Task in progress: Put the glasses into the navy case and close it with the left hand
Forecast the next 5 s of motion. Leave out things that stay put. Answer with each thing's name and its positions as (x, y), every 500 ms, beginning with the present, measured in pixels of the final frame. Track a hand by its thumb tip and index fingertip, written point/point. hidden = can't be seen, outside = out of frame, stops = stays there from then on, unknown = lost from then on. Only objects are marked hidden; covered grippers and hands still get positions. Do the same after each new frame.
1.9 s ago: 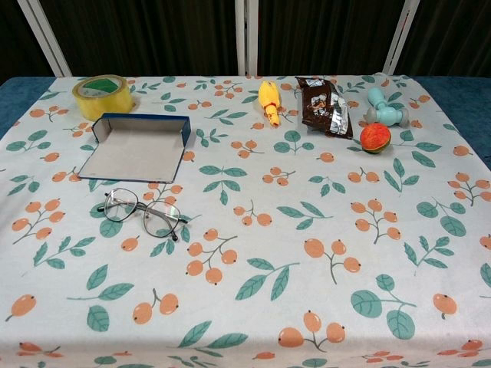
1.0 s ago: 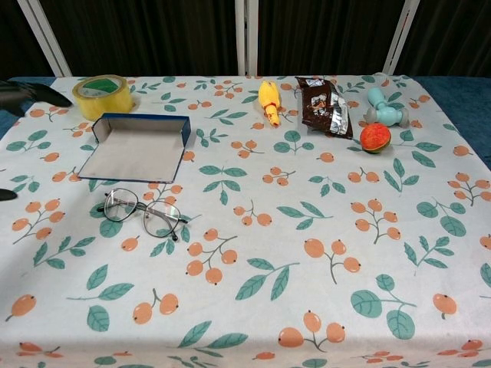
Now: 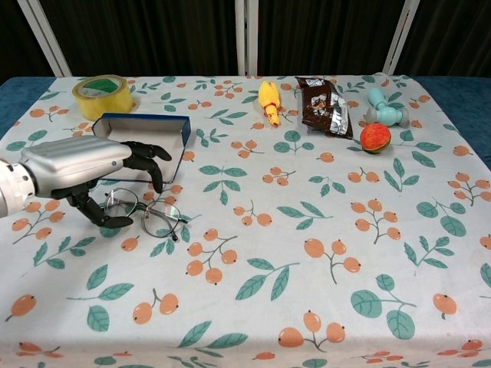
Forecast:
round wire-frame glasses: (143, 214) (143, 214) (141, 213) (132, 191) (122, 158) (129, 147) (133, 139) (133, 134) (139, 135) stops
left robot hand: (133, 221)/(160, 192) (139, 218)/(151, 201) (142, 212)/(144, 205) (133, 186)/(133, 184) (122, 153)/(122, 151) (130, 143)/(130, 141) (135, 136)/(135, 133) (135, 131)/(135, 129) (138, 124)/(141, 127) (113, 158)/(135, 117) (96, 187)/(130, 114)

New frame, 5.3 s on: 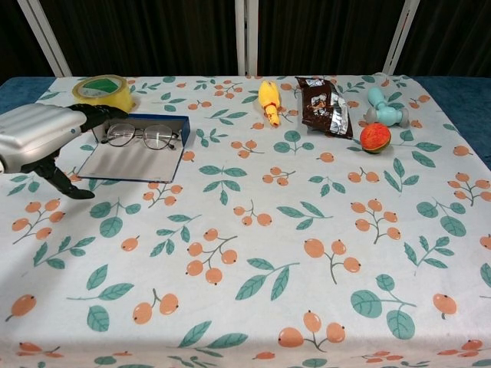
round wire-frame glasses: (140, 136) (140, 136) (142, 134) (145, 128) (154, 120) (160, 114) hidden hidden hidden hidden hidden
navy glasses case: (136, 147) (136, 147) (138, 145) (142, 138) (150, 126) (159, 117) (162, 116) (156, 130) (133, 158) (107, 184) (113, 181)
left robot hand: (94, 195)/(128, 117) (111, 193)/(140, 121) (121, 179)/(145, 126) (125, 170)/(145, 130) (127, 151)/(144, 120) (142, 136)/(155, 115) (150, 130)/(158, 112) (141, 138)/(147, 118) (115, 155)/(122, 140) (89, 167)/(99, 161) (96, 154)/(110, 151)

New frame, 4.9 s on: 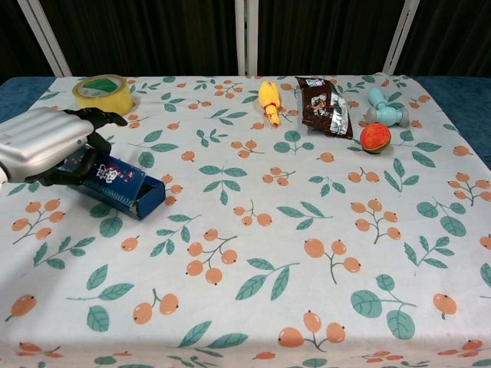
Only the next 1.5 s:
left robot hand: (94, 153)/(108, 152) (107, 154)/(117, 150) (122, 162)/(148, 114) (78, 152)/(93, 62)

